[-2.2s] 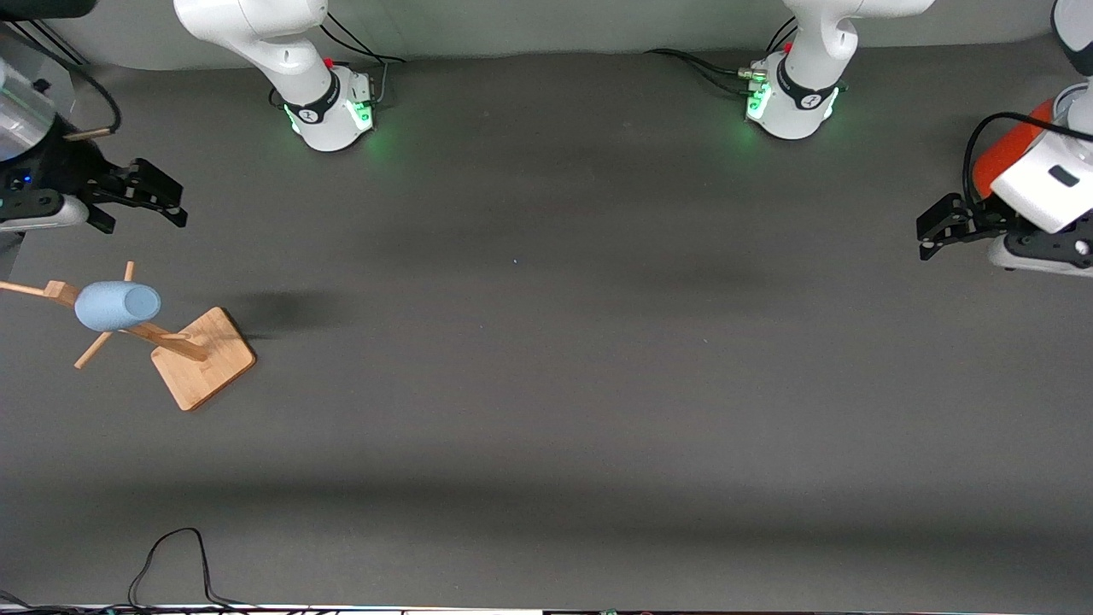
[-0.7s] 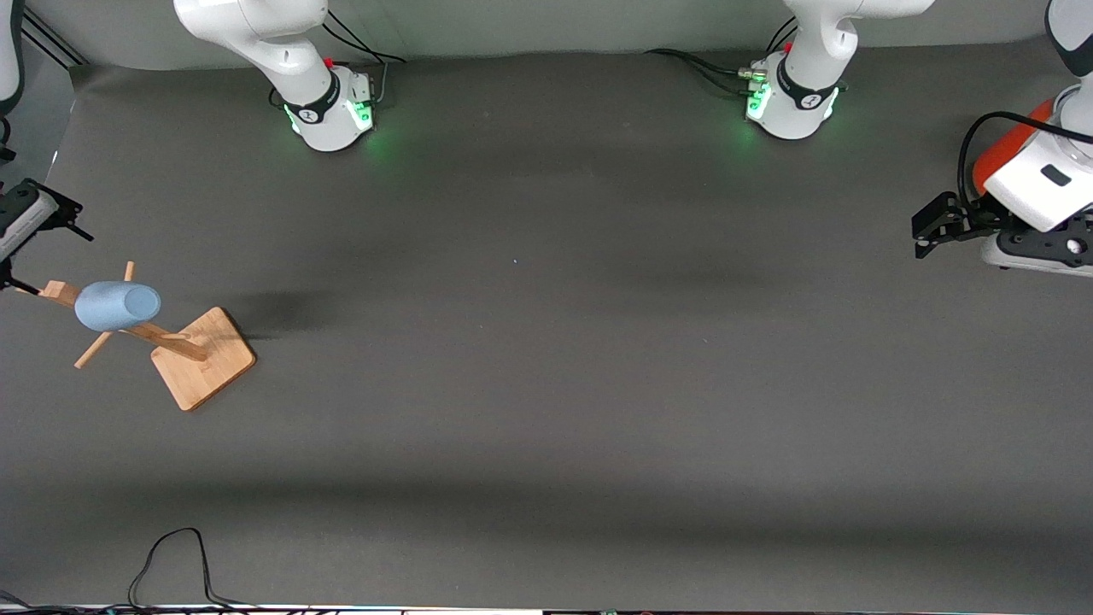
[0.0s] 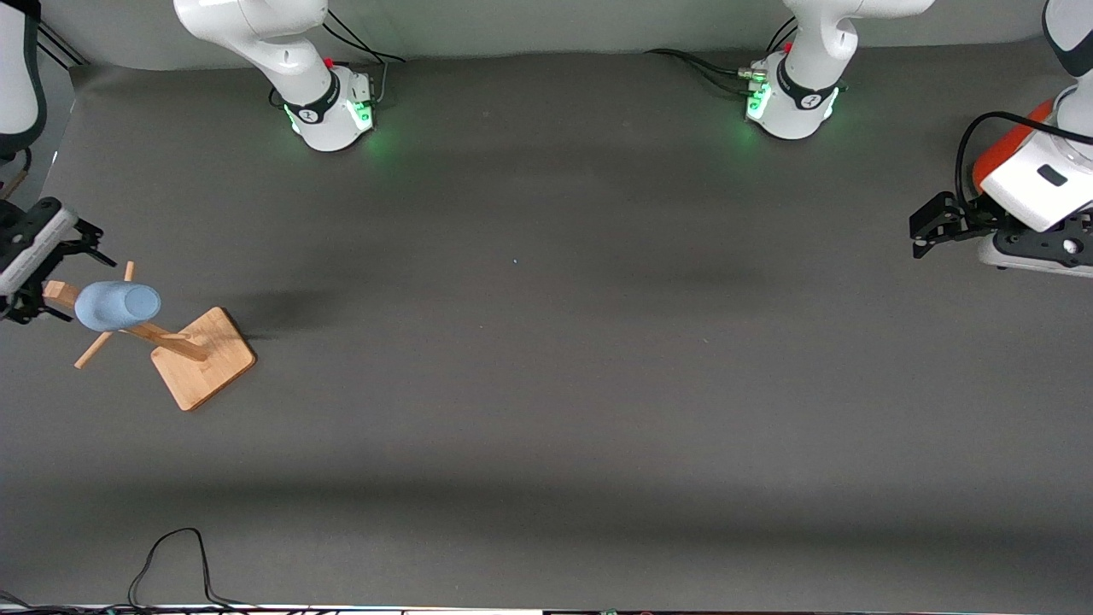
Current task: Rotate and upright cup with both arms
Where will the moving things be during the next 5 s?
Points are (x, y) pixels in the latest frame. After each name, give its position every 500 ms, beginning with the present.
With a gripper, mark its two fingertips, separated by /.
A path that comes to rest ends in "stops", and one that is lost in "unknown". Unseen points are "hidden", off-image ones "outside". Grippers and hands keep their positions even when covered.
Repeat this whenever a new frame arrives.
light blue cup: (118, 306) (118, 306) (118, 305) (114, 298) (110, 291) (142, 286) (234, 284) (350, 285) (466, 285) (510, 274) (550, 262)
robot's left gripper: (918, 253)/(996, 263) (918, 253)/(995, 263) (918, 253)/(995, 263) (918, 253)/(995, 263) (916, 253)/(993, 264) (915, 254)/(992, 264) (910, 253)/(987, 264) (906, 254)/(983, 265) (904, 262)/(980, 273) stops
robot's right gripper: (71, 317)/(111, 267) (86, 325)/(123, 277) (108, 334)/(141, 290) (105, 328)/(135, 287) (101, 319)/(130, 277) (127, 311)/(161, 267) (233, 301)/(273, 264) (365, 284)/(411, 263) (447, 279)/(492, 269) (477, 293)/(520, 278) (531, 266)/(565, 246)

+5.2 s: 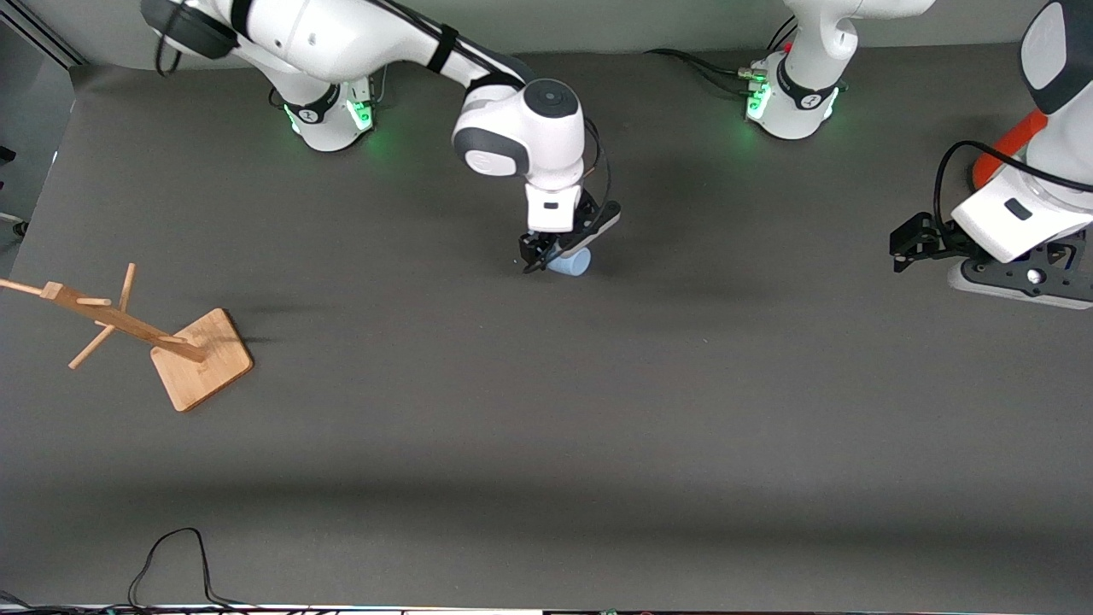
light blue cup: (567, 256) (586, 281) (596, 294) (596, 294) (596, 294) (596, 294) (596, 294) (596, 294) (596, 294) (596, 294) (586, 295)
robot's left gripper: (899, 267)/(974, 279) (899, 267)/(975, 279) (899, 267)/(974, 279) (818, 256)/(888, 269) (642, 233)/(703, 238) (572, 255)/(618, 264) (542, 249)/(575, 261) (544, 264)/(565, 277) (560, 273)/(571, 290) (578, 288)/(587, 305) (595, 307)/(597, 312)
robot's right gripper: (541, 266)/(571, 244) (563, 250)/(593, 223) (535, 255)/(579, 233) (364, 326)/(422, 334) (245, 349)/(308, 347) (143, 319)/(209, 309) (114, 296)/(179, 286) (111, 295)/(176, 285) (118, 292)/(182, 287) stops

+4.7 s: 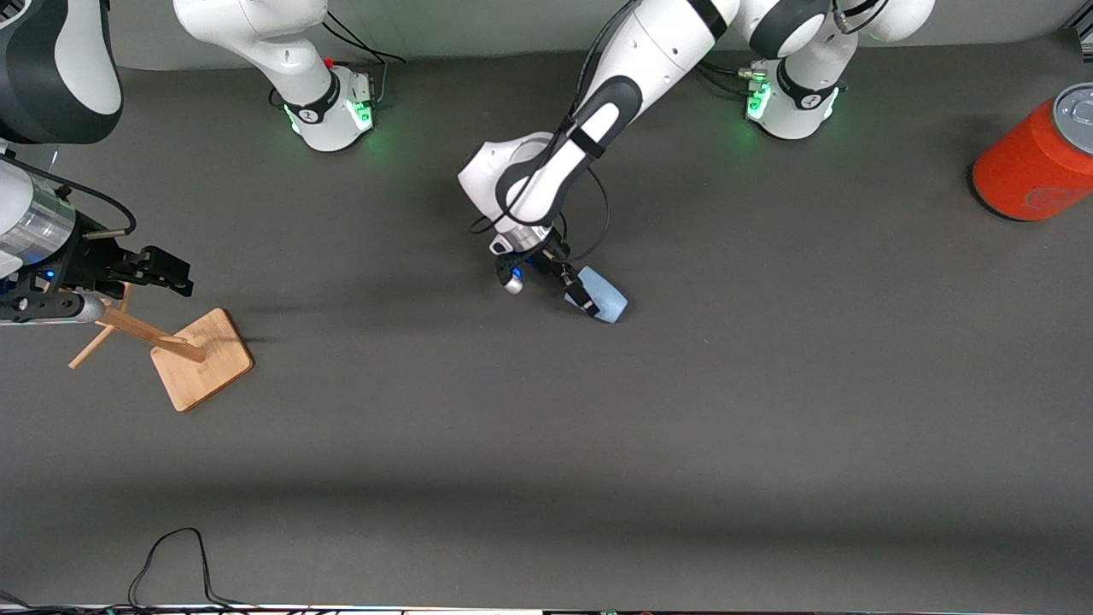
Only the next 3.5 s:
light blue cup: (596, 294) (580, 296) (550, 301) stops
robot's left gripper: (587, 298)/(595, 312) (594, 308)/(595, 311) (557, 299)/(559, 299) (570, 303)/(572, 303) (573, 301)/(576, 301) (563, 306)/(580, 306) (556, 292)/(607, 286) (683, 276)/(746, 262)

